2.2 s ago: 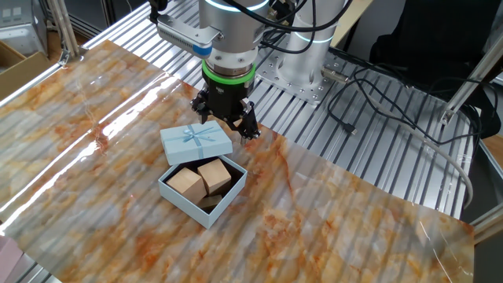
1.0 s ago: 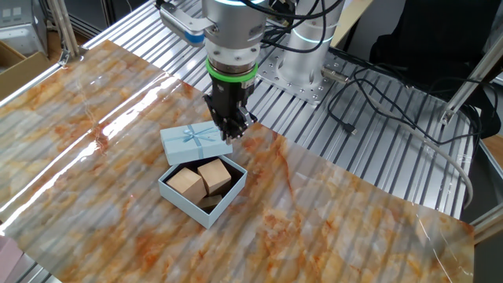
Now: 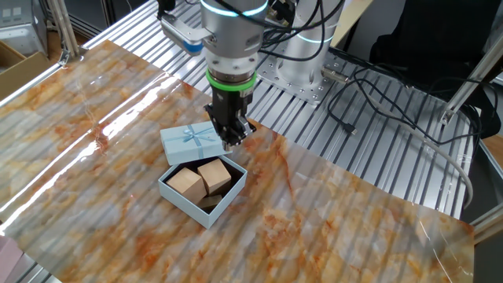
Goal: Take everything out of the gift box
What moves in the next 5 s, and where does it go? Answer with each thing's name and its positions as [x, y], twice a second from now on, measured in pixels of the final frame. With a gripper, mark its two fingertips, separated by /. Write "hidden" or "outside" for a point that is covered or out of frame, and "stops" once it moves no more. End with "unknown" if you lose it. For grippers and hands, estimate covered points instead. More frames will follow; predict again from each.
gripper: [228, 151]/[228, 151] [225, 159]/[225, 159] [223, 165]/[223, 164] [226, 175]/[217, 165] [228, 181]/[213, 165] [227, 184]/[213, 168] [229, 185]/[211, 162] [227, 186]/[209, 163] [227, 185]/[212, 166] stops

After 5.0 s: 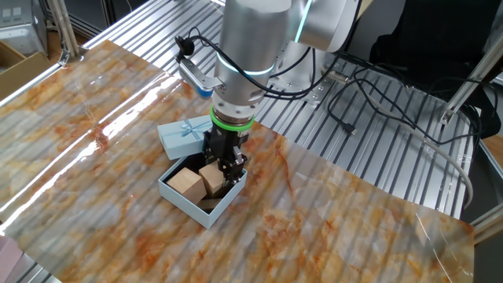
wooden cube: [215, 179] [215, 179] [215, 179] [218, 175] [228, 165] [234, 159] stops
gripper: [226, 185]/[211, 169] [226, 185]/[211, 169] [225, 185]/[211, 169] [227, 184]/[213, 168] [244, 161]/[228, 144] stops

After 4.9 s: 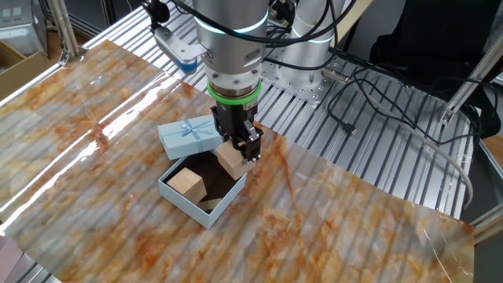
wooden cube: [235, 159] [237, 159] [238, 160] [256, 162] [273, 165] [282, 168] [283, 169] [284, 169] [283, 172] [280, 177] [281, 178]
gripper: [246, 162]/[230, 145] [246, 162]/[229, 145] [251, 161]/[234, 144] [272, 165]/[254, 148] [290, 170]/[273, 153] [299, 175]/[280, 159] stops

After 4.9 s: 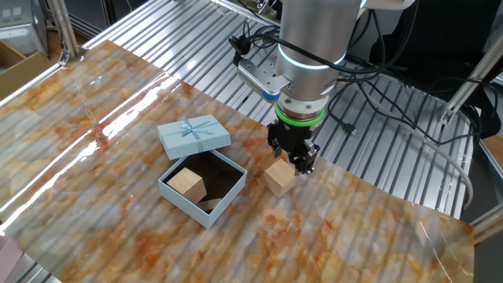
gripper: [299, 173]/[281, 157] [296, 167]/[284, 157] [275, 154]/[275, 154] [245, 151]/[245, 151] [222, 155]/[222, 155] [212, 157]/[212, 157] [201, 162]/[201, 162] [195, 167]/[195, 167] [188, 175]/[188, 175] [181, 179]/[181, 179] [177, 183]/[177, 183]

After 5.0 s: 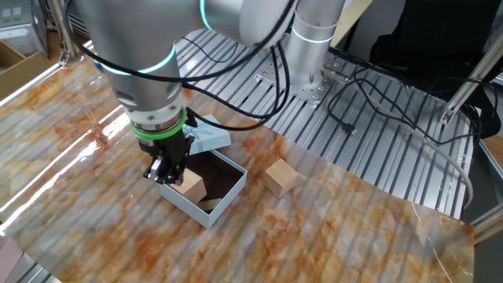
gripper: [177, 183]/[177, 183] [178, 181]/[178, 181] [177, 181]/[177, 181] [177, 181]/[177, 181] [178, 180]/[178, 180] [177, 181]/[177, 181] [177, 182]/[177, 182] [178, 180]/[178, 180] [178, 189]/[180, 186] [175, 199]/[183, 180] [175, 200]/[182, 181]

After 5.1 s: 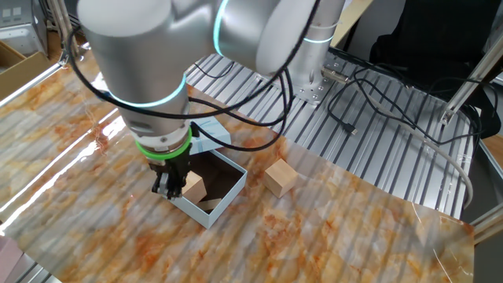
gripper: [175, 199]/[182, 180] [179, 190]/[179, 189] [179, 189]/[179, 189] [176, 192]/[181, 179] [178, 180]/[191, 153] [175, 180]/[194, 147] [181, 178]/[196, 152] [183, 179]/[199, 153] [183, 184]/[198, 158] [181, 189]/[197, 162] [182, 193]/[198, 166]

